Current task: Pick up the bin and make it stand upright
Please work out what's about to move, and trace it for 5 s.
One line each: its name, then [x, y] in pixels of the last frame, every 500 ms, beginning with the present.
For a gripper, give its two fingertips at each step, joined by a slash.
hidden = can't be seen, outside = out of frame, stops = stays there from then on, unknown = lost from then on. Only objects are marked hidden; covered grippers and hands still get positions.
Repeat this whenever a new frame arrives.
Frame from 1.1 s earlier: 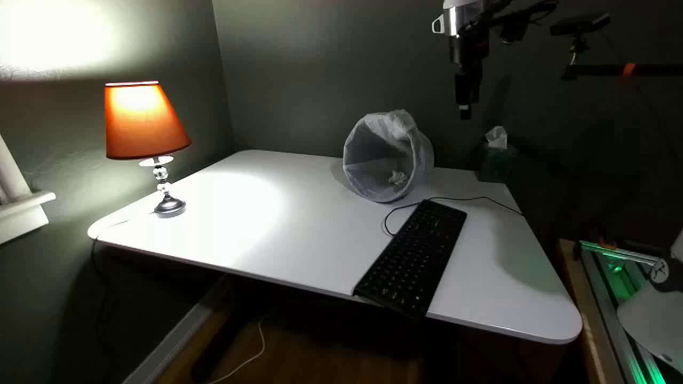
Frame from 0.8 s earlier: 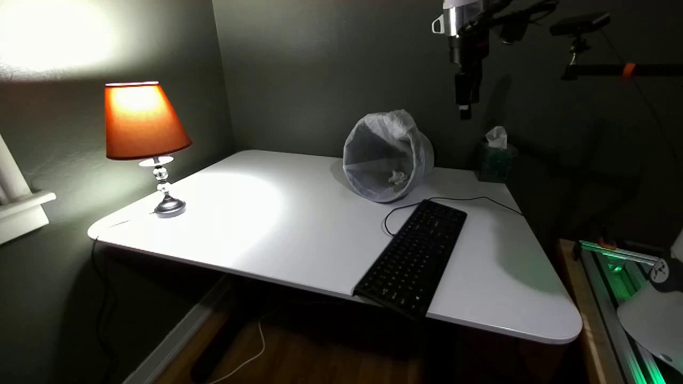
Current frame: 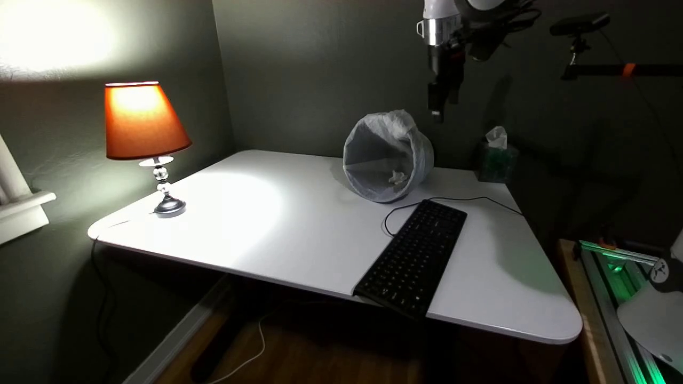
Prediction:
bin with white liner: [388, 157] [388, 157] [388, 157] [388, 157] [388, 157] [388, 157] [388, 157] [387, 156] [383, 154] [374, 146] [368, 144]
gripper: [453, 104]/[440, 122] [439, 105]/[420, 126] [428, 111]/[407, 132] [422, 114]/[400, 133] [419, 117]/[397, 136] [414, 123]/[398, 137] [408, 128]/[404, 132] [410, 125]/[408, 127] [407, 119]/[404, 121] [404, 112]/[401, 113] [399, 108]/[396, 108]

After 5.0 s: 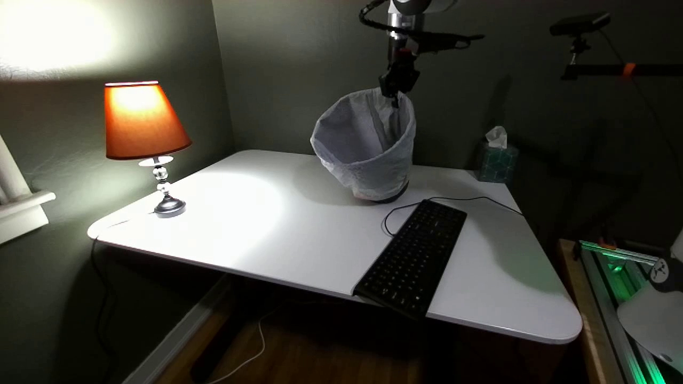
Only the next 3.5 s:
bin with white liner: [368, 144] [367, 148] [365, 152] [364, 156] [365, 160] stops
gripper: [399, 108]/[396, 108] [398, 113]/[396, 113] [399, 122]/[397, 121] [399, 125]/[395, 123] [403, 119]/[390, 113] [405, 105]/[386, 100] [413, 92]/[390, 93] [423, 87]/[399, 89]

